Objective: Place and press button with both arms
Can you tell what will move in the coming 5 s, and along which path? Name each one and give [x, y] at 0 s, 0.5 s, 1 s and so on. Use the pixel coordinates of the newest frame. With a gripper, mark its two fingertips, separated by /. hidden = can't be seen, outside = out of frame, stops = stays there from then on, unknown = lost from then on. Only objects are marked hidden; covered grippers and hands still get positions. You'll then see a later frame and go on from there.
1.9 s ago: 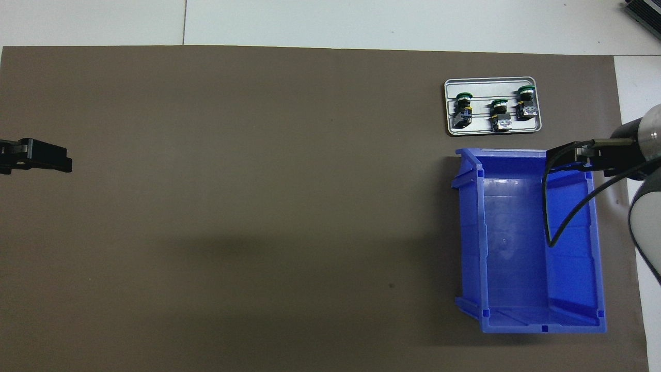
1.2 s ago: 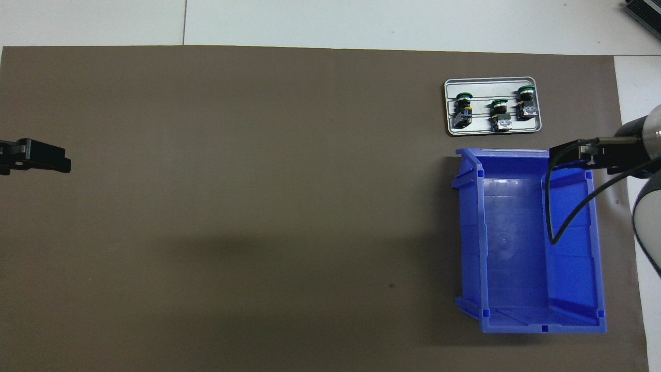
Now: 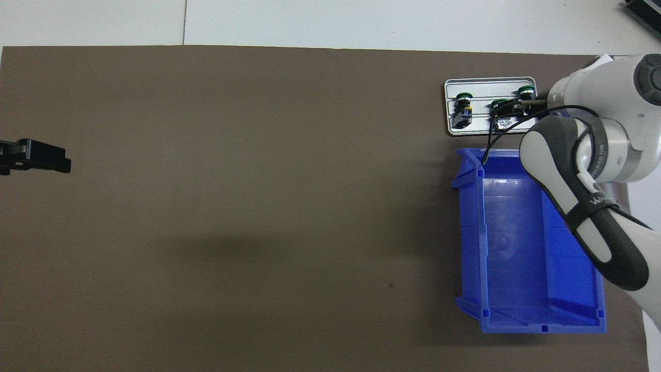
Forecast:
green push button: [500, 115] [500, 115] [500, 115] [500, 115] [507, 100] hidden hidden hidden hidden hidden [270, 200]
robot's right gripper: [542, 116]/[505, 114] [530, 121]/[498, 120] [517, 127]/[489, 127] [514, 123]/[492, 123] [514, 112]/[499, 111] [495, 112]/[479, 106] [439, 128]/[427, 115] [358, 150]/[354, 132] [297, 173]/[298, 157] [269, 195]/[270, 179] [267, 205]/[267, 190]

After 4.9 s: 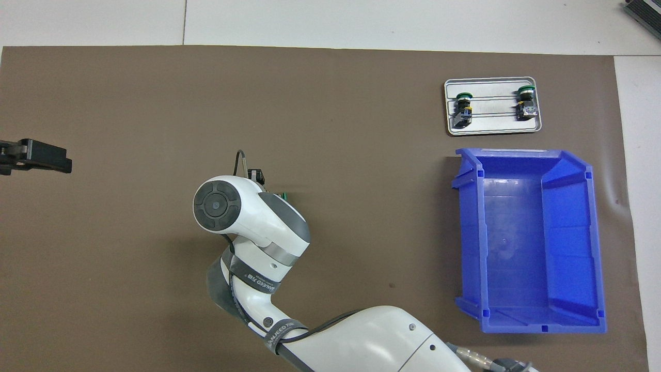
robot's left gripper: [64, 166]/[6, 168] [71, 166]/[14, 167] [88, 167]/[31, 166] [111, 160]/[58, 143] [171, 174]/[134, 141] [224, 180]/[206, 145] [253, 203]/[241, 168] [267, 214]/[261, 181] [275, 217]/[270, 184] stops
robot's right gripper: [267, 201]/[268, 186] [271, 209]/[272, 181] [295, 189]/[295, 153] [376, 190]/[361, 151] [458, 185]/[430, 151] [546, 175]/[503, 160] [596, 161]/[544, 159] [616, 160]/[559, 159] [596, 172]/[543, 170] [591, 174]/[539, 172] [590, 173]/[538, 171]

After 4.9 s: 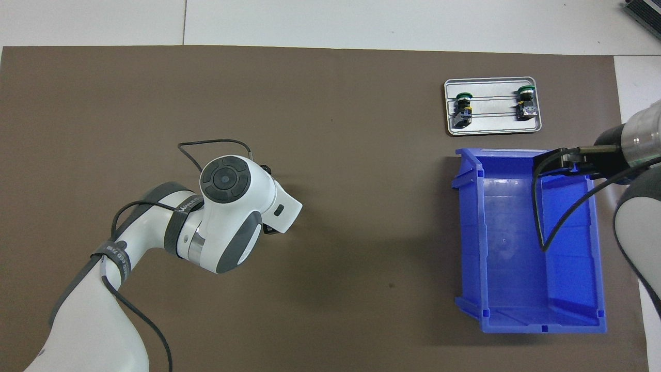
green push button: hidden hidden hidden hidden hidden hidden hidden [255, 184] [247, 175] [242, 170] [241, 178]
robot's left gripper: [278, 219]/[272, 186] [277, 224]/[271, 192] [281, 223]/[274, 192] [285, 231]/[280, 200] [284, 228]/[280, 201] [277, 219]/[274, 201] [272, 212]/[270, 200] [263, 195]/[259, 183] [255, 178]/[250, 166] [242, 175]/[237, 163] [245, 184]/[241, 171]

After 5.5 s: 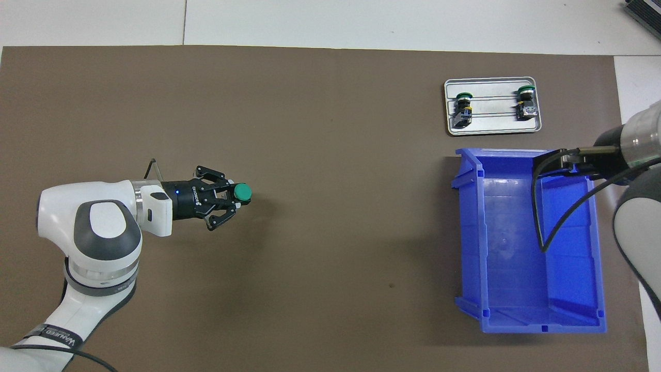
green push button: [242, 192] [239, 204] [237, 216] [245, 213] [268, 213] [275, 213] stops
robot's left gripper: [246, 197]/[242, 184] [255, 212]/[251, 199] [242, 221]/[239, 207] [260, 215]/[256, 201] [285, 216]/[281, 203] [286, 217]/[281, 203] [285, 226]/[275, 198] [283, 231]/[272, 196] [272, 224]/[259, 191] [248, 215]/[234, 183] [218, 165]/[201, 137]

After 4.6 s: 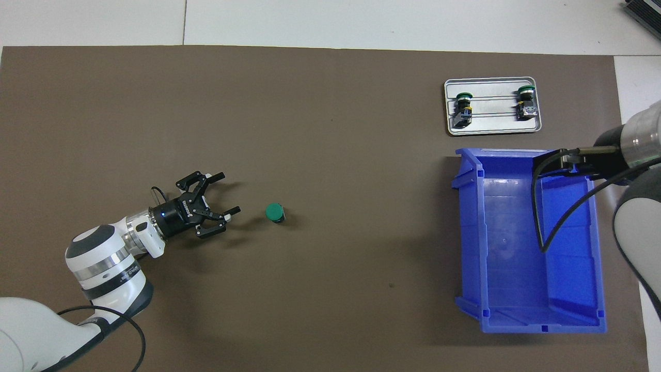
robot's left gripper: [238, 207]/[223, 175] [212, 153]/[197, 126] [181, 128]/[163, 104] [157, 153]/[127, 130] [180, 184]/[135, 172] [203, 209]/[172, 203] [233, 209]/[232, 209] [254, 202]/[253, 202] [265, 200]/[265, 200] [274, 209]/[273, 209] [274, 210]/[273, 210]

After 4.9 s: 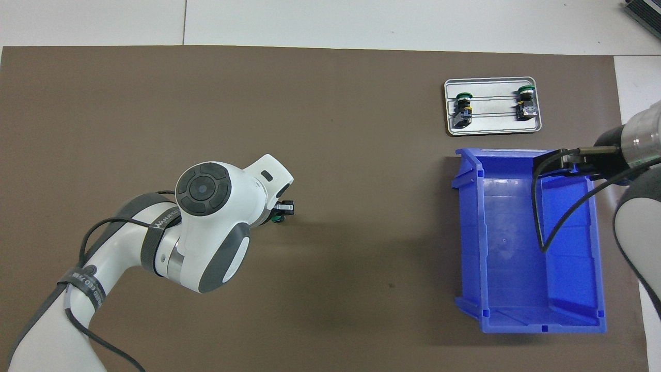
robot's left gripper: [274, 210]/[273, 210] [274, 210]/[274, 210] [256, 194]/[255, 194] [156, 166]/[156, 166] [68, 179]/[67, 179] [78, 164]/[73, 163] [104, 160]/[67, 157] [116, 165]/[64, 161] [121, 175]/[70, 170] [121, 178]/[70, 173] [111, 168]/[59, 164]
robot's right gripper: [590, 174]/[538, 172] [590, 175]/[538, 173] [586, 175]/[535, 173] [542, 179]/[491, 175] [443, 189]/[397, 176] [354, 198]/[319, 176] [314, 212]/[285, 188] [292, 215]/[267, 193] [290, 209]/[268, 190] [287, 205]/[274, 195] [298, 186]/[285, 176]

